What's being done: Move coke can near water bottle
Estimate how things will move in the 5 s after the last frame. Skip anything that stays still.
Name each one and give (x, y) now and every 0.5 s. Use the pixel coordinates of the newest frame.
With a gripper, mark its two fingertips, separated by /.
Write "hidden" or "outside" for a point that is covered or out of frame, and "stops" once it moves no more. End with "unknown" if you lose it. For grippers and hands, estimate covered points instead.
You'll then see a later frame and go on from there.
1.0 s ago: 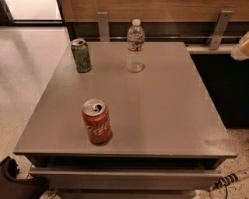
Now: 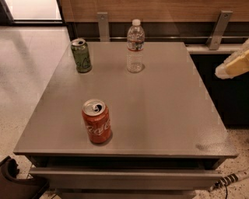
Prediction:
robot gripper with yellow fingers: (217, 72)/(247, 26) (197, 91)/(223, 39) (177, 110)/(198, 52) (168, 123)/(188, 63) (159, 129)/(182, 69) (137, 139)/(162, 81) (118, 144)/(142, 86) (100, 150)/(122, 90) (86, 155)/(107, 92) (79, 140)/(94, 101) (77, 132)/(92, 102)

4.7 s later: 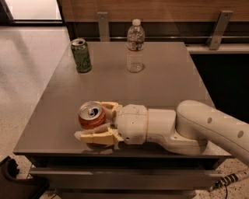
red coke can: (94, 124) (95, 121) (96, 118) (104, 104) (121, 82) (135, 70) (149, 63) (153, 60) (158, 58) (160, 61) (159, 63)
robot gripper with yellow fingers: (76, 135)/(90, 104) (78, 131)/(92, 101) (80, 127)/(95, 99) (89, 110)/(104, 86) (106, 85)/(122, 66) (121, 71)/(137, 55) (136, 64)/(153, 50) (141, 61)/(158, 48) (147, 58)/(163, 45) (148, 60)/(164, 49) (147, 61)/(163, 51)

